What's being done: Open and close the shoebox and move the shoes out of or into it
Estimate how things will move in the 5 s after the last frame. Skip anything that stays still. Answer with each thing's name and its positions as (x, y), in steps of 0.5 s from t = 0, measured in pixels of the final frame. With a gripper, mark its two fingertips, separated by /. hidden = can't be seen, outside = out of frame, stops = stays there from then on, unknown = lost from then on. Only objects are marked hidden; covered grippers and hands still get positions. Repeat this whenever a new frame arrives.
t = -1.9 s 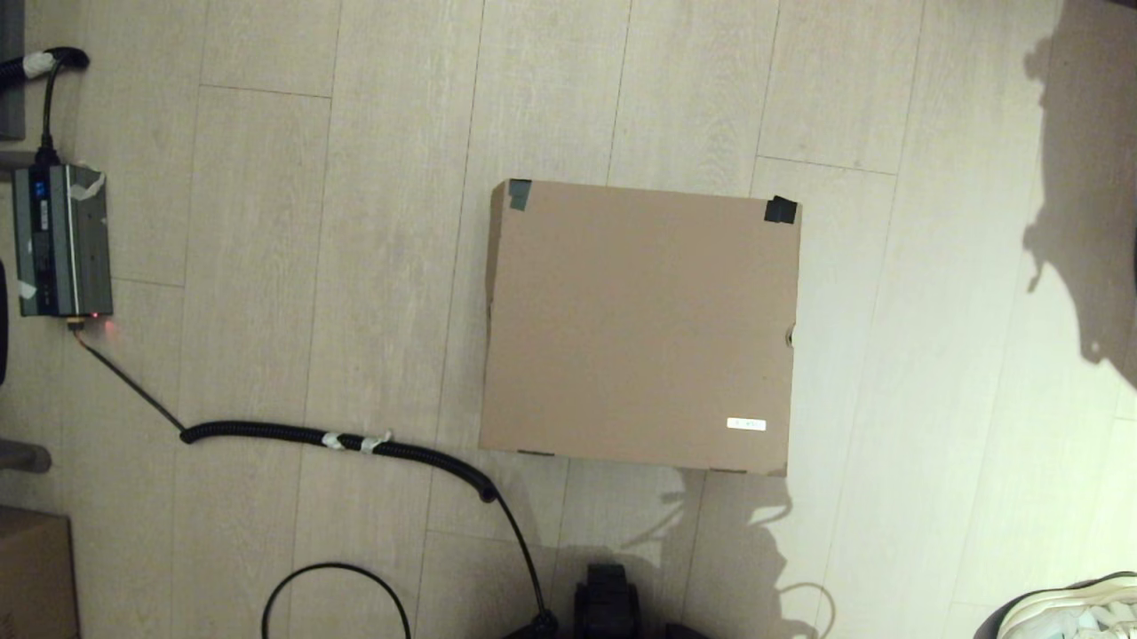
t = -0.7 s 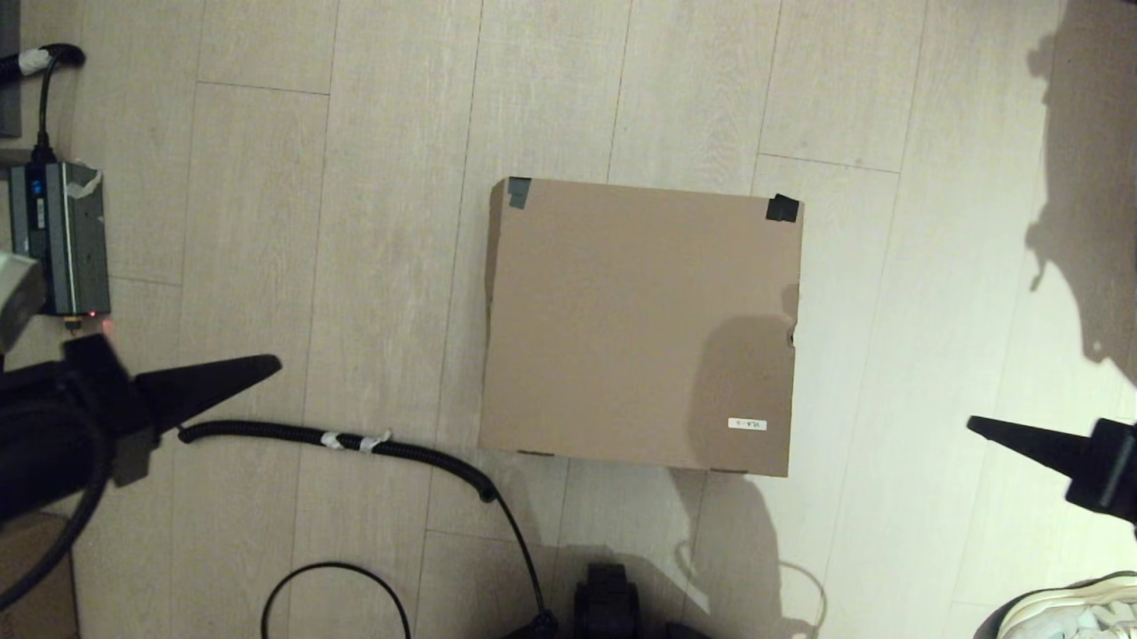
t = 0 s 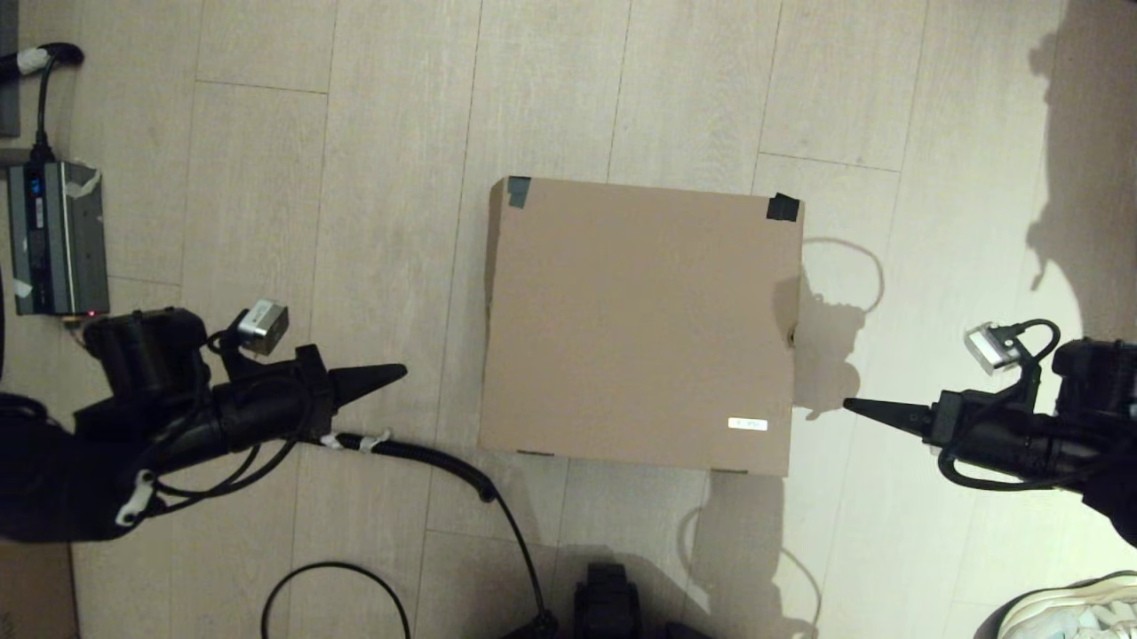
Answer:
brown cardboard shoebox: (641, 327) (641, 327) (641, 327) (643, 328) (644, 329) (646, 330) (662, 322) (678, 315) (686, 304) (692, 292) (693, 290)
robot's left gripper: (389, 385)/(390, 384) (432, 376)/(432, 375) (453, 373)/(454, 372) (470, 385)/(471, 384) (472, 391)/(473, 390) (465, 383)/(466, 382) (451, 350)/(452, 349) (449, 279)/(450, 277) (440, 259)/(440, 257) (382, 300)/(382, 297) (353, 397)/(353, 393)
robot's right gripper: (848, 408)/(848, 408) (817, 428)/(818, 428) (787, 431)/(788, 432) (776, 436)/(777, 436) (771, 420)/(771, 421) (785, 400)/(785, 401) (805, 363)/(805, 364) (823, 301)/(823, 302) (830, 263)/(830, 264) (833, 238)/(833, 240) (832, 233)/(832, 235)

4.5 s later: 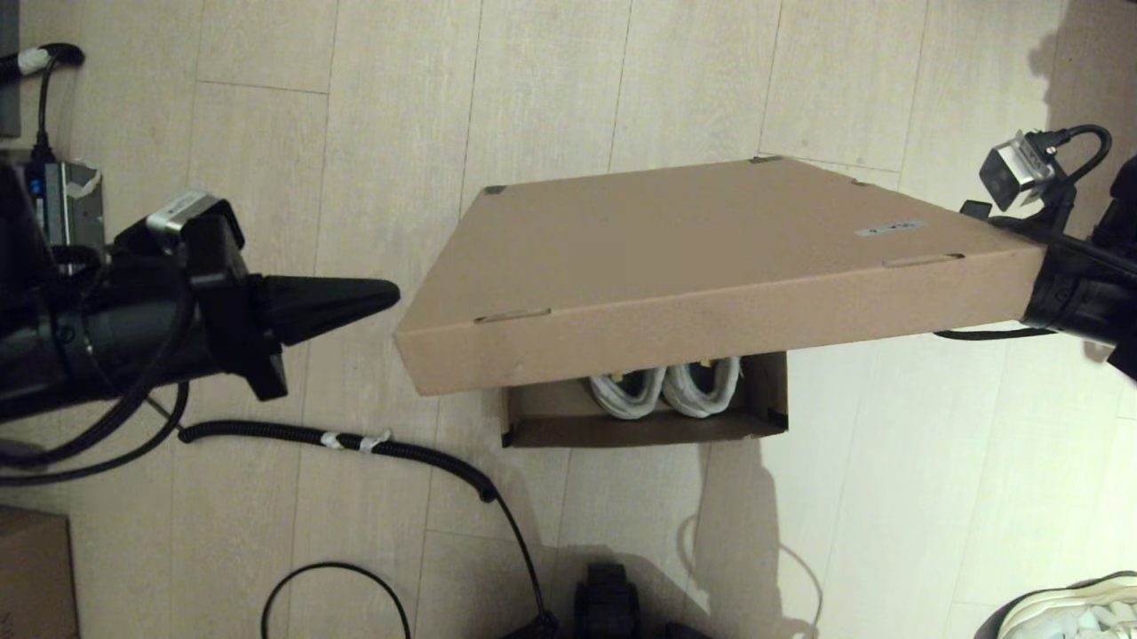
brown cardboard shoebox: (693, 291) (693, 290) (693, 289) (693, 289) (692, 289) (685, 286) (672, 277) (673, 251) (682, 200) (672, 192) (656, 200)
robot's left gripper: (383, 307)/(383, 304) (350, 405)/(349, 402) (368, 498)/(369, 496) (437, 456)/(438, 454) (464, 337)/(464, 335) (464, 282)/(464, 279) (467, 224)/(467, 221) (474, 197)/(474, 194) (484, 177)/(484, 174) (490, 141)/(490, 138) (468, 158)/(468, 155)
robot's right gripper: (834, 238)/(833, 239) (832, 234)/(832, 235) (829, 233)/(829, 235) (827, 234)/(827, 235) (826, 235)/(826, 236) (826, 236)/(826, 237) (829, 244)/(829, 246) (852, 273)/(852, 275) (858, 342)/(858, 343) (870, 345)/(870, 347) (860, 344)/(861, 344)

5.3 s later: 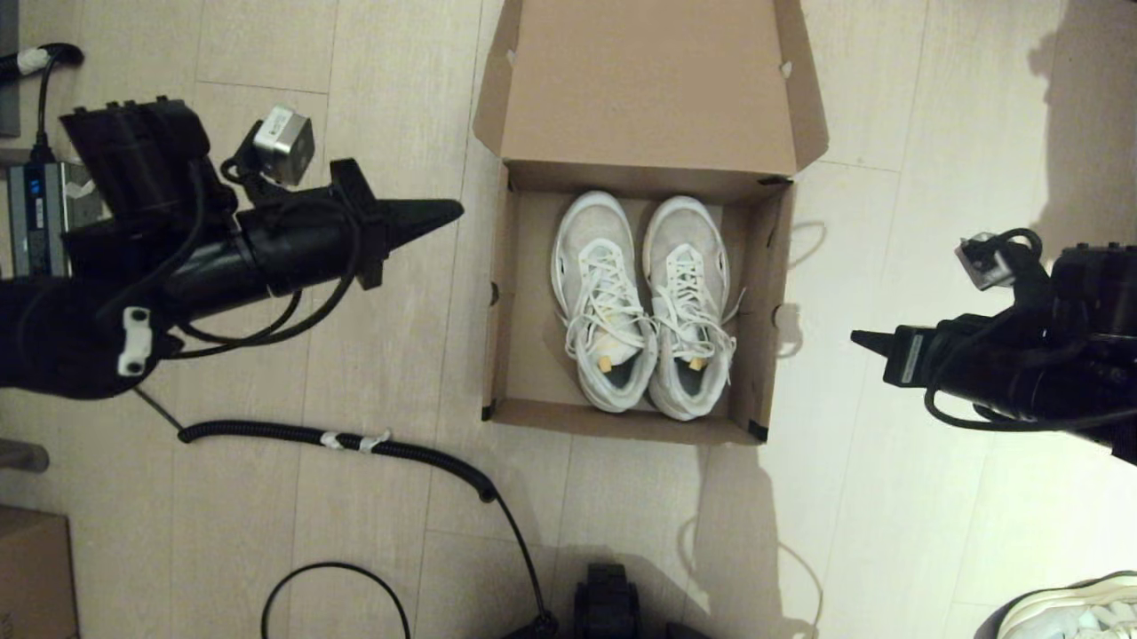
brown cardboard shoebox: (645, 206) (645, 206) (645, 206) (644, 206) (642, 207) (640, 203) (641, 198) (645, 192) (651, 190) (657, 189) (662, 188)
white sneaker: (602, 302) (602, 302) (602, 302) (602, 302) (598, 305) (589, 302) (596, 288) (657, 220) (739, 165) (816, 148) (893, 131)
white sneaker: (688, 307) (688, 307) (688, 307) (687, 308) (685, 310) (684, 301) (704, 289) (778, 241) (862, 196) (931, 173) (1001, 151)
robot's left gripper: (448, 222)/(449, 220) (361, 288)/(363, 288) (324, 329)/(327, 329) (318, 327)/(320, 327) (300, 317)/(303, 317) (286, 304)/(288, 304) (271, 304)/(274, 304) (265, 311)/(267, 311) (274, 335)/(277, 335) (273, 353)/(276, 353) (293, 373)/(296, 373)
robot's right gripper: (852, 337)/(855, 337) (766, 338)/(768, 338) (689, 345)/(724, 345) (641, 382)/(702, 373) (608, 394)/(656, 384) (625, 375)/(649, 370) (644, 344)/(670, 342) (708, 296)/(736, 298) (913, 161)/(940, 173) (1031, 152)/(1066, 154) (991, 158)/(1019, 159)

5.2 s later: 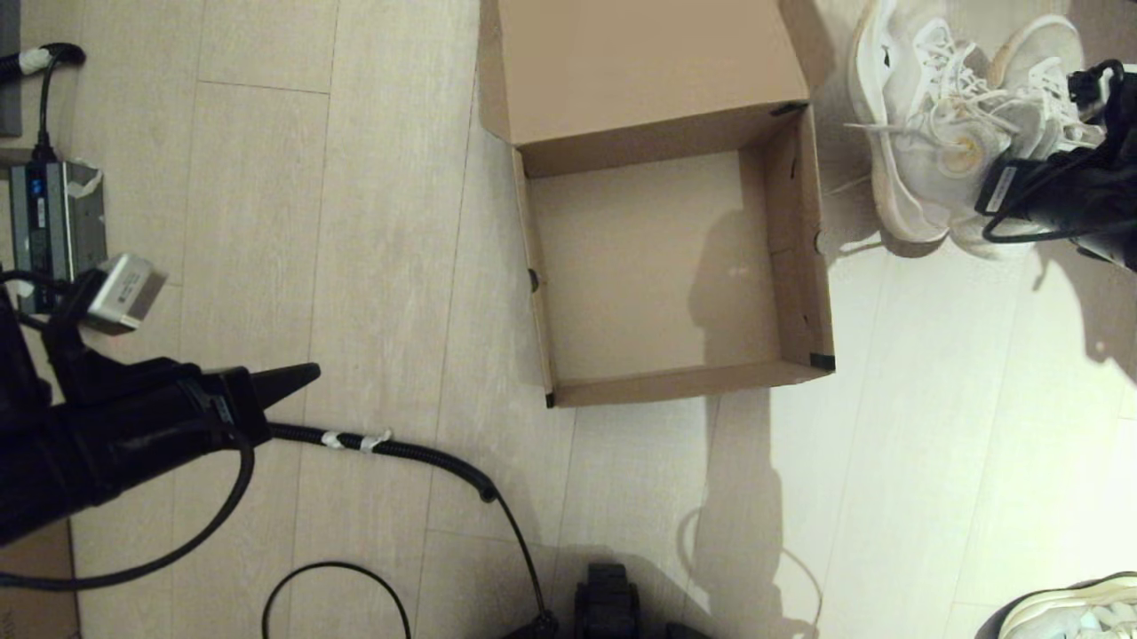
brown cardboard shoebox: (664, 188) (664, 188) (664, 188) (664, 188) (664, 188) (662, 188) (656, 188) (647, 188) stops
white sneaker: (924, 124) (923, 145) (921, 165) (920, 185) stops
white sneaker: (1029, 142) (1017, 167) (1006, 192) (995, 215) stops
robot's left gripper: (298, 378)/(300, 377) (311, 384)/(314, 384) (351, 383)/(353, 383) (363, 386)/(365, 387) (350, 378)/(352, 378) (332, 368)/(334, 368) (333, 375)/(335, 376) (330, 386)/(332, 386) (325, 385)/(328, 385) (320, 389)/(323, 390) (315, 394)/(317, 394)
robot's right gripper: (993, 172)/(1019, 175) (1009, 203)/(1032, 207) (997, 218)/(1036, 224) (1006, 209)/(1075, 220) (943, 211)/(946, 211) (868, 258)/(871, 258) (810, 306)/(812, 306) (796, 329)/(798, 329) (812, 342)/(815, 342) (790, 349)/(793, 349) (777, 363)/(779, 363)

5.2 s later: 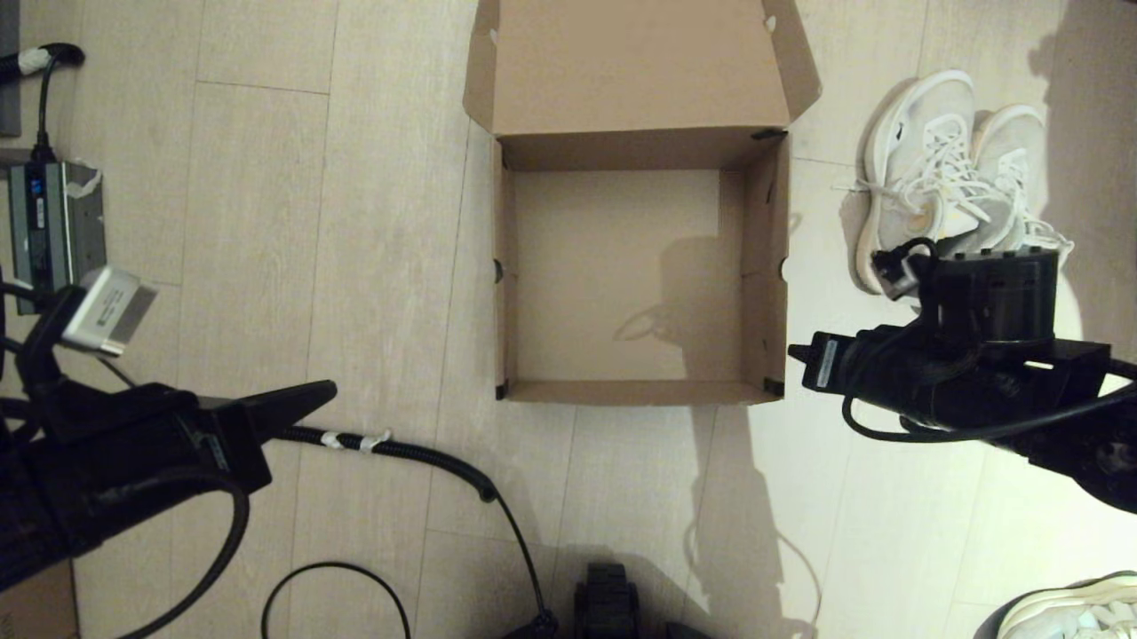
white sneaker: (920, 185) (920, 185) (920, 185) (920, 185) (920, 185) (920, 185) (918, 185) (918, 186) (926, 194) (936, 198) (976, 164)
white sneaker: (995, 215) (995, 215) (995, 215) (995, 215) (995, 215) (994, 215) (991, 215) (988, 216) (988, 220) (1002, 223) (1046, 198)
robot's left gripper: (314, 392)/(317, 393) (314, 396)/(317, 396) (317, 398)/(320, 398) (320, 405)/(322, 406) (321, 418)/(324, 418) (326, 424)/(328, 424) (326, 432)/(328, 432) (330, 436)/(332, 437) (330, 437)/(333, 437) (317, 427)/(320, 428) (297, 442)/(300, 442)
robot's right gripper: (792, 350)/(794, 351) (820, 337)/(823, 338) (775, 356)/(777, 356) (848, 318)/(850, 318) (930, 214)/(983, 221) (984, 202)/(1064, 213) (961, 225)/(1041, 240) (946, 244)/(1005, 255) (959, 252)/(981, 256) (981, 240)/(1002, 244) (1041, 196)/(1064, 202)

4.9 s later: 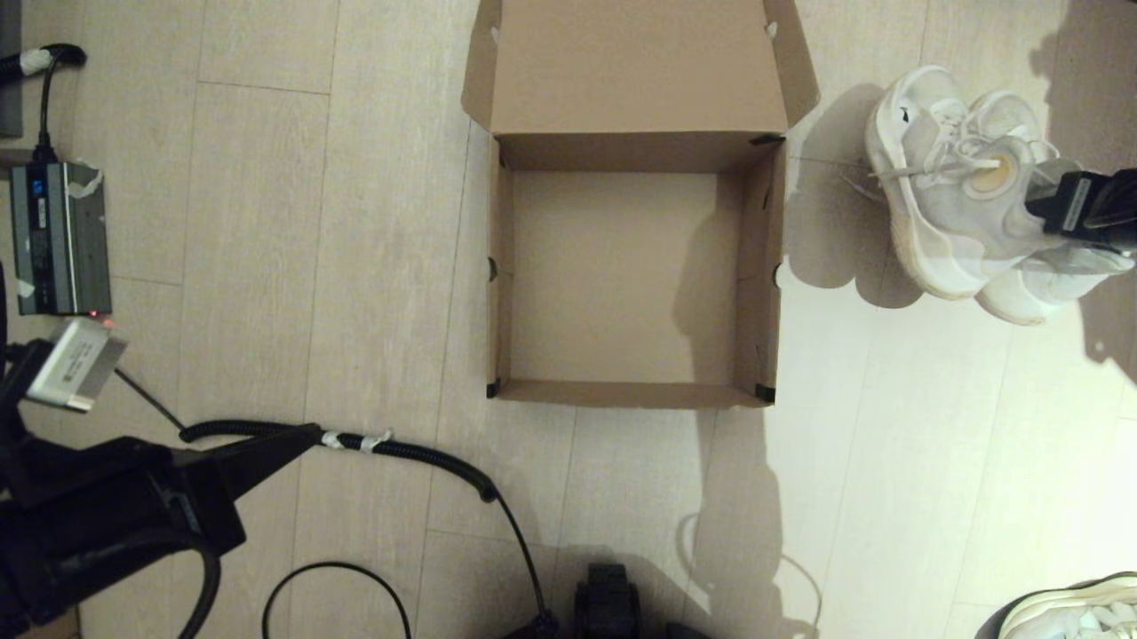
white sneaker: (959, 185) (1017, 108) (1013, 79) (910, 198) (813, 232) (716, 267) (640, 292) (621, 287) (601, 283) (594, 271) (586, 284)
white sneaker: (1032, 211) (1081, 163) (1081, 155) (994, 246) (896, 267) (798, 288) (722, 301) (703, 293) (685, 285) (675, 272) (670, 277)
robot's left gripper: (299, 435)/(302, 435) (301, 459)/(303, 459) (307, 462)/(309, 462) (313, 460)/(316, 461) (326, 444)/(329, 444) (326, 414)/(328, 414) (314, 394)/(316, 394) (311, 420)/(313, 420) (314, 429)/(317, 429) stops
robot's right gripper: (1023, 210)/(1045, 215) (1087, 135)/(1108, 144) (1101, 110)/(1114, 127) (977, 209)/(993, 218) (887, 249)/(904, 252) (765, 294)/(785, 294) (700, 319)/(719, 317) (659, 316)/(677, 313) (654, 302)/(672, 299) (649, 295)/(667, 293) (637, 306)/(687, 300)

